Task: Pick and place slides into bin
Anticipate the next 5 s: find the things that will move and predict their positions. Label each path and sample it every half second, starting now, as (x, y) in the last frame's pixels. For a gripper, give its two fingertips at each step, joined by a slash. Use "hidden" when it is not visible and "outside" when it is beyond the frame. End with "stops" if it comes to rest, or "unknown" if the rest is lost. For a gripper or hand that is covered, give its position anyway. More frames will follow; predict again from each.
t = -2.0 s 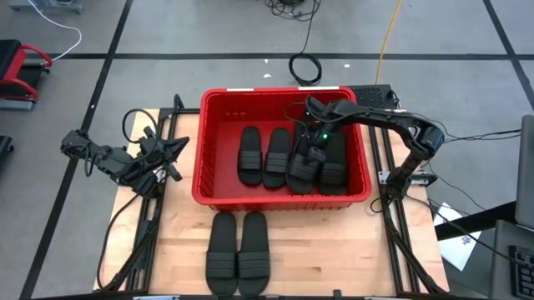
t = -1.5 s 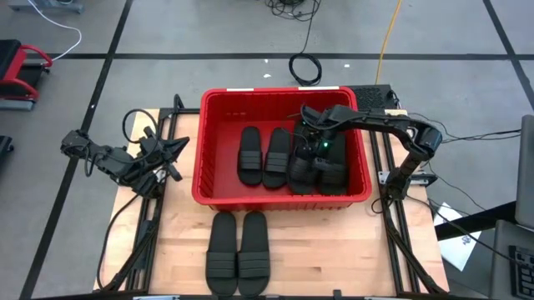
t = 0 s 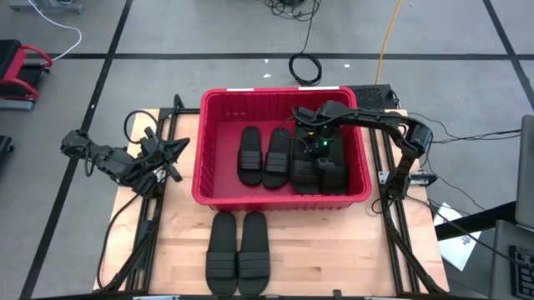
robot's left gripper: (191, 140)/(191, 140) (191, 140)/(191, 140) (191, 140)/(191, 140) (191, 140)/(191, 140) (191, 140)/(191, 140) (193, 143)/(193, 143) (194, 146)/(194, 146) (213, 159)/(213, 159) (241, 193)/(241, 193) (243, 245)/(243, 245) (250, 256)/(250, 259)
robot's right gripper: (315, 172)/(314, 169) (315, 172)/(313, 166) (314, 166)/(313, 160) (305, 124)/(305, 118) (313, 127)/(313, 126) (330, 137)/(330, 137) (342, 144)/(342, 144) (354, 151)/(354, 151) (353, 162)/(353, 162) (353, 157)/(353, 157) (354, 162)/(354, 162)

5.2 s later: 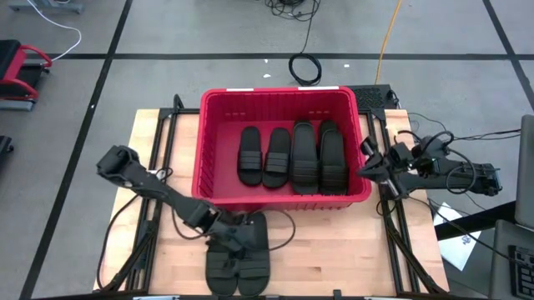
black slide sandal: (255, 254) (255, 255) (258, 254) (255, 238) (248, 183) (249, 149) (254, 135) (263, 130) (269, 140) (271, 148) (273, 150)
robot's left gripper: (254, 252)/(253, 260) (253, 252)/(252, 269) (255, 268)/(254, 272) (255, 262)/(255, 262) (254, 178)/(254, 178) (245, 165)/(245, 165) (248, 161)/(248, 161) (256, 143)/(256, 143) (263, 153)/(263, 153) (267, 158)/(267, 158) (271, 161)/(271, 161)
robot's right gripper: (357, 172)/(357, 172) (358, 175)/(358, 175) (356, 176)/(356, 176) (355, 176)/(355, 176) (353, 177)/(353, 177) (352, 173)/(352, 173) (351, 173)/(351, 173) (347, 170)/(347, 170) (343, 165)/(343, 165) stops

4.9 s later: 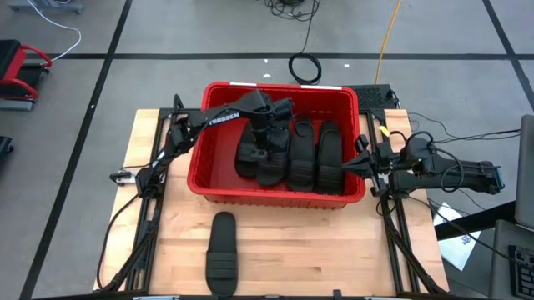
robot's left gripper: (270, 161)/(270, 161) (271, 156)/(270, 159) (275, 149)/(273, 158) (266, 126)/(265, 137) (255, 121)/(260, 129) (253, 130)/(254, 130) (248, 136)/(248, 136) (259, 132)/(259, 132) (262, 134)/(262, 134) (256, 96)/(256, 96) (236, 66)/(236, 66)

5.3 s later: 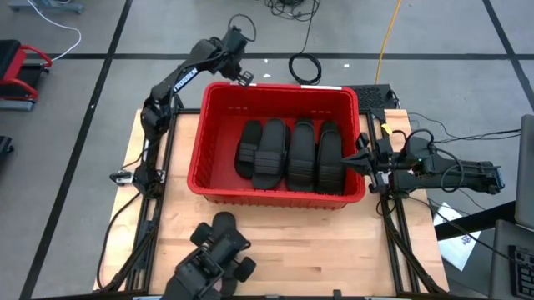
robot's left gripper: (236, 73)/(236, 73) (236, 80)/(236, 80) (232, 84)/(232, 84) (234, 86)/(234, 86) (230, 71)/(230, 71) (222, 90)/(222, 90) (218, 105)/(218, 105) (216, 100)/(216, 100) (216, 96)/(216, 96) (221, 99)/(221, 99) (196, 131)/(196, 131)

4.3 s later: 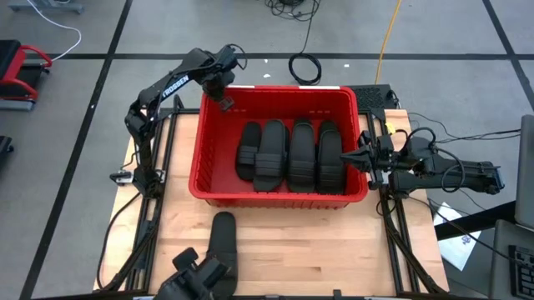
black slide sandal: (222, 254) (222, 254) (222, 254) (222, 254) (222, 254) (222, 254) (222, 254) (224, 262) (220, 276) (209, 224) (229, 140)
robot's left gripper: (218, 99)/(218, 99) (210, 113)/(210, 113) (208, 193)/(208, 193) (225, 252)/(225, 255) (212, 257)/(210, 273) (224, 254)/(223, 269) (225, 260)/(224, 271) (224, 283)/(224, 283) outside (211, 247)/(211, 247) (231, 163)/(231, 163)
robot's right gripper: (341, 156)/(341, 156) (341, 160)/(341, 160) (345, 175)/(345, 175) (346, 177)/(346, 177) (344, 171)/(344, 171) stops

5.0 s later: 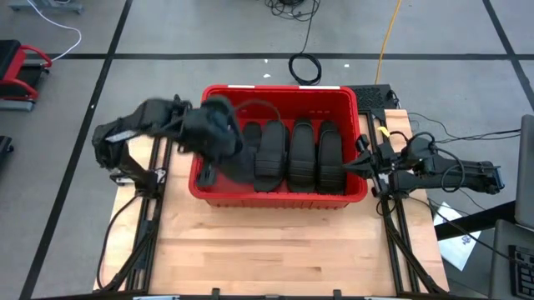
black slide sandal: (302, 156) (302, 156) (302, 156) (302, 156) (302, 156) (304, 156) (308, 155) (310, 154) stops
black slide sandal: (270, 155) (270, 155) (270, 155) (270, 155) (271, 155) (273, 155) (277, 153) (278, 152) (278, 152) (280, 151) (282, 150)
black slide sandal: (229, 140) (231, 144) (234, 147) (237, 151) (243, 153) (246, 152) (247, 151) (249, 151) (250, 151) stops
red plastic bin: (279, 146) (279, 146) (279, 146) (279, 146) (279, 146) (280, 146) (284, 145) (286, 144) stops
robot's left gripper: (231, 163)/(231, 163) (226, 136)/(226, 136) (229, 152)/(229, 152) (235, 162)/(235, 162) (244, 162)/(244, 162) (249, 160)/(249, 160) (249, 158)/(248, 159) (248, 164)/(248, 165) (253, 158)/(253, 158) (254, 150)/(254, 158) (251, 143)/(250, 158)
robot's right gripper: (343, 168)/(343, 168) (340, 153)/(340, 153) stops

